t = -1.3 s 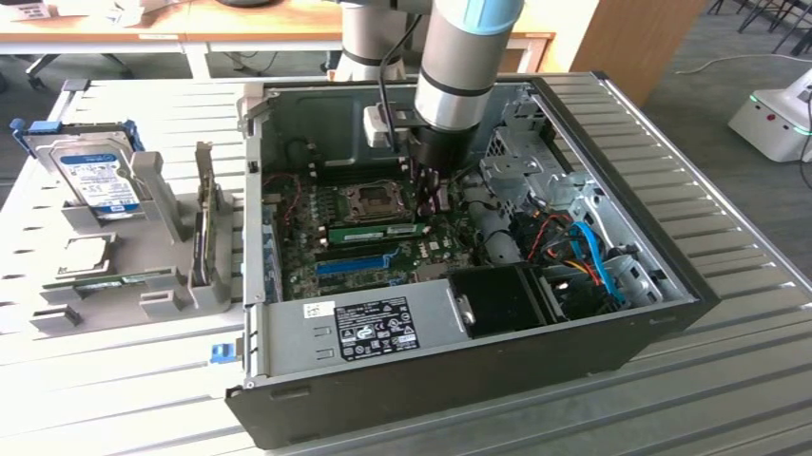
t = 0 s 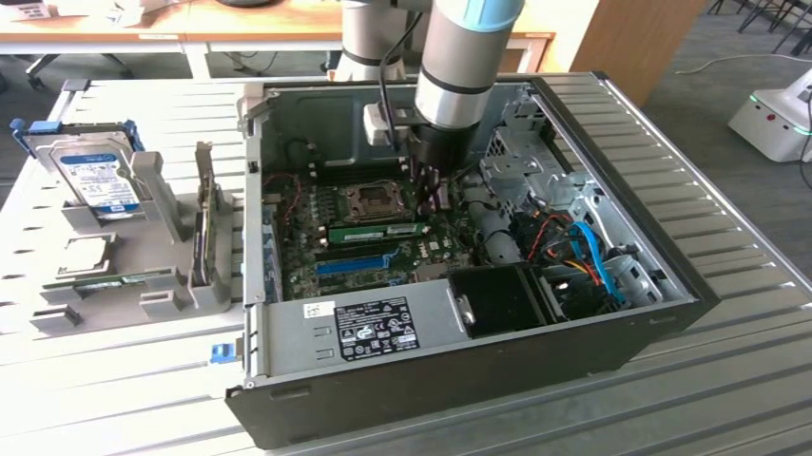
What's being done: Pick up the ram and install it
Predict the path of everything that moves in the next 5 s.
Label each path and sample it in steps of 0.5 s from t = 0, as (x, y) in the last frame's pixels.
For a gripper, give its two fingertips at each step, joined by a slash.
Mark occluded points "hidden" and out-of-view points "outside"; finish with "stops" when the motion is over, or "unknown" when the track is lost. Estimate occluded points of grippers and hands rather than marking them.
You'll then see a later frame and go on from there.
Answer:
robot gripper: (421, 220)/(429, 219) (422, 215)/(429, 214) (423, 210)/(430, 209) (423, 205)/(431, 204) (424, 201)/(431, 200) (419, 202)/(427, 201) (411, 204)/(419, 203) (400, 207)/(408, 206) (390, 209)/(398, 207) (380, 210)/(388, 209) (370, 212)/(378, 211)

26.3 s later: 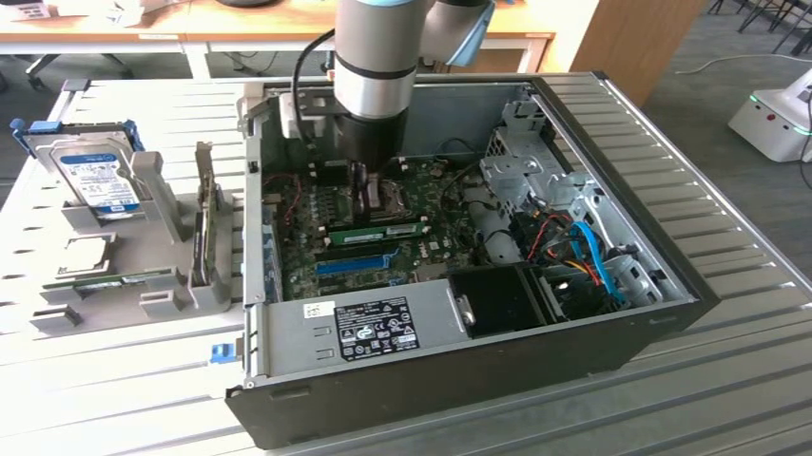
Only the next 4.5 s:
robot gripper: (357, 220)/(364, 219) (357, 210)/(364, 209) (357, 201)/(364, 200) (357, 191)/(364, 190) (357, 186)/(364, 185) (357, 182)/(364, 180) (357, 177)/(364, 176) (357, 172)/(364, 171) stops

